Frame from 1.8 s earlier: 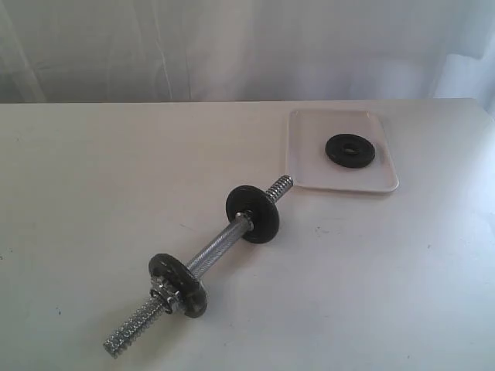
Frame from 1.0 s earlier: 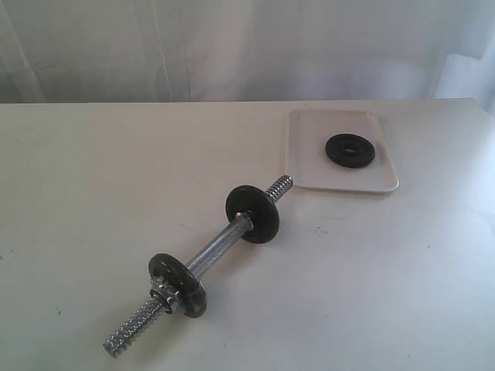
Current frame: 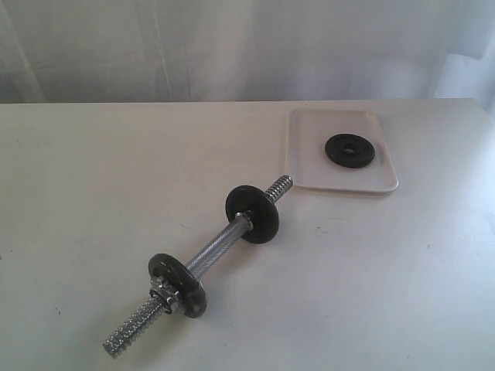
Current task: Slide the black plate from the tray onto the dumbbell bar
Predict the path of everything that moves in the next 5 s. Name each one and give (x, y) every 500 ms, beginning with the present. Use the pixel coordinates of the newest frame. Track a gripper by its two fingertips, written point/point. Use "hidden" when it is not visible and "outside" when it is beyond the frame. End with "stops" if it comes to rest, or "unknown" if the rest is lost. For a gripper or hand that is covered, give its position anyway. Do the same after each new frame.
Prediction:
chrome dumbbell with black plates: (206, 259) (206, 259) (206, 259) (206, 259) (206, 259) (206, 259) (206, 259) (200, 250) (191, 240) (177, 238) (174, 233)
robot's left gripper: outside outside (1, 47)/(5, 48) (204, 195)/(206, 196) (204, 194)/(241, 225) (217, 215)/(256, 255) (216, 228)/(252, 271) (224, 242)/(238, 261) (217, 245)/(223, 263) (199, 247)/(199, 266) (197, 239)/(197, 258)

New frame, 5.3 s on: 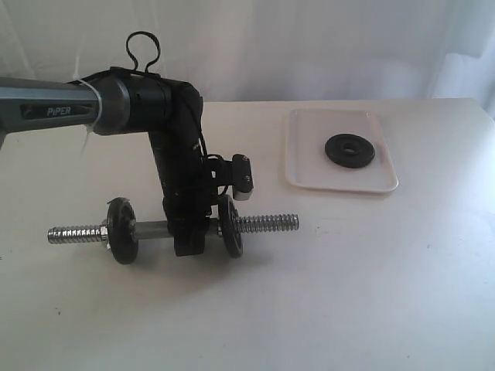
robot's right gripper: outside outside outside outside outside (363, 109)/(363, 109) (342, 160)/(342, 160) (329, 157)/(334, 155) (303, 163)/(357, 142) (304, 142)/(358, 123) (321, 138)/(373, 123)

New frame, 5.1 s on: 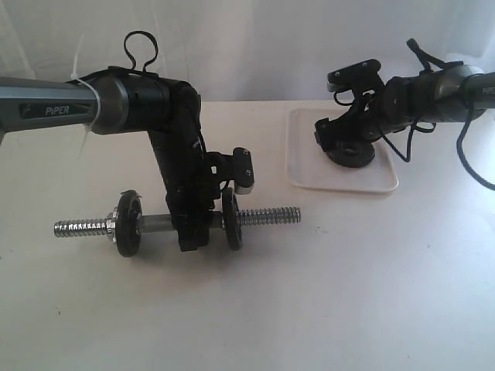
black weight plate: (350, 151) (350, 151) (350, 151) (349, 151) (348, 151) (347, 151) (346, 153) (342, 163) (329, 170) (333, 168) (336, 168)
robot's left gripper: (204, 227)/(204, 245) (204, 227)/(204, 245) (204, 227)/(204, 245) (204, 227)/(204, 245) (204, 226)/(204, 245) (204, 226)/(204, 245) (205, 226)/(205, 245) (213, 229)/(215, 247) stops
robot's right gripper: (319, 137)/(371, 122) (322, 149)/(372, 136) (320, 149)/(370, 139) (320, 151)/(370, 144) (320, 156)/(370, 149) (321, 155)/(367, 149) (322, 153)/(367, 146) (323, 159)/(369, 148) (299, 168)/(342, 158) (297, 162)/(339, 148) (310, 169)/(351, 150)

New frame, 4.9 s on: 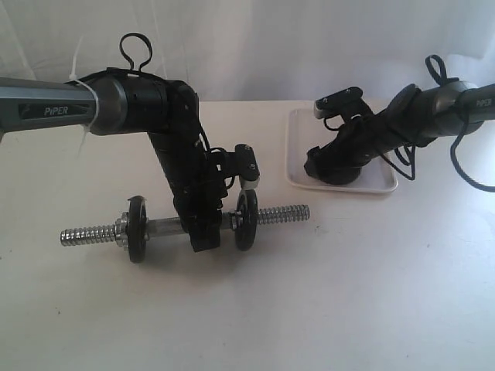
black weight plate: (336, 167) (336, 172) (348, 167) (348, 168) (349, 169) (349, 169) (348, 169) (347, 169) (347, 169) (346, 168) (344, 166)
robot's right gripper: (310, 169)/(350, 150) (309, 176)/(346, 155) (318, 173)/(357, 153) (322, 173)/(364, 153) (328, 178)/(372, 158) (325, 180)/(367, 159) (321, 180)/(365, 161) (326, 185)/(369, 165) (324, 180)/(368, 161) (325, 180)/(367, 162) (317, 167)/(361, 154)

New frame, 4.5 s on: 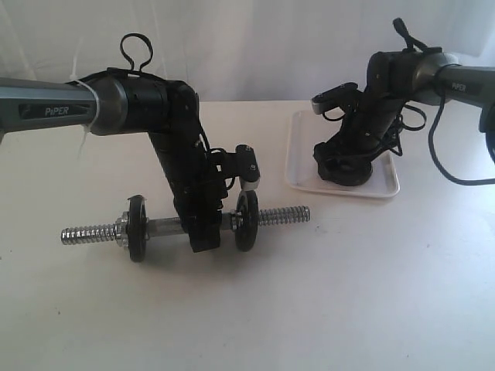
chrome dumbbell with black plates: (186, 225) (187, 221) (188, 218) (189, 214) (191, 210) (200, 200) (211, 190) (219, 181) (219, 179) stops
black weight plate: (346, 168) (344, 166) (341, 164) (341, 164) (345, 168) (343, 162) (340, 155) (338, 147) (336, 141) (333, 136) (326, 137)
robot's left gripper: (214, 229)/(216, 247) (213, 229)/(215, 247) (215, 223)/(217, 241) (219, 212)/(222, 230) (219, 209)/(222, 226) (230, 205)/(233, 223) (231, 186)/(236, 203) (245, 175)/(250, 192) (244, 173)/(247, 190) (246, 172)/(249, 189) (249, 168)/(252, 185)
robot's right gripper: (325, 180)/(367, 162) (317, 167)/(361, 154) (307, 158)/(347, 161) (323, 142)/(348, 165) (328, 157)/(353, 177) (320, 153)/(345, 174) (321, 145)/(345, 165) (321, 136)/(345, 157) (321, 133)/(345, 155) (312, 123)/(336, 145) (309, 124)/(333, 146)

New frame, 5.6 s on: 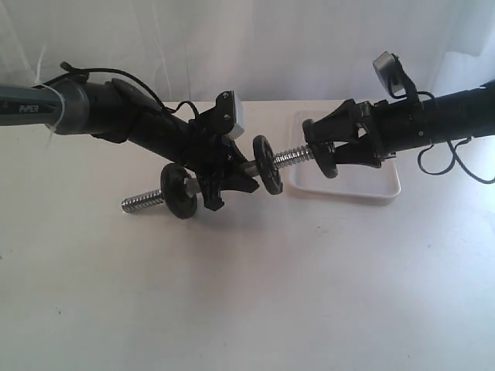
chrome dumbbell with black plates: (224, 178) (224, 178) (224, 180) (225, 185) (219, 192) (219, 192) (217, 193) (217, 194) (226, 191) (227, 187) (222, 187)
black weight plate: (319, 148) (317, 152) (314, 160) (311, 177) (303, 195) (302, 193) (299, 193) (291, 193) (292, 193) (290, 191) (277, 197)
robot's left gripper: (254, 174)/(256, 191) (253, 176)/(256, 193) (253, 177)/(255, 194) (253, 185)/(253, 203) (249, 194)/(249, 212) (248, 193)/(248, 211) (248, 193)/(248, 211) (247, 197)/(247, 215) (258, 191)/(258, 209) (260, 185)/(259, 204) (236, 186)/(225, 205)
robot's right gripper: (300, 137)/(325, 156) (293, 143)/(320, 161) (293, 148)/(321, 164) (289, 151)/(316, 165) (323, 160)/(332, 159) (342, 166)/(342, 166) (301, 167)/(301, 167) (358, 143)/(358, 143) (361, 151)/(361, 151) (391, 159)/(391, 159) (415, 152)/(415, 152)

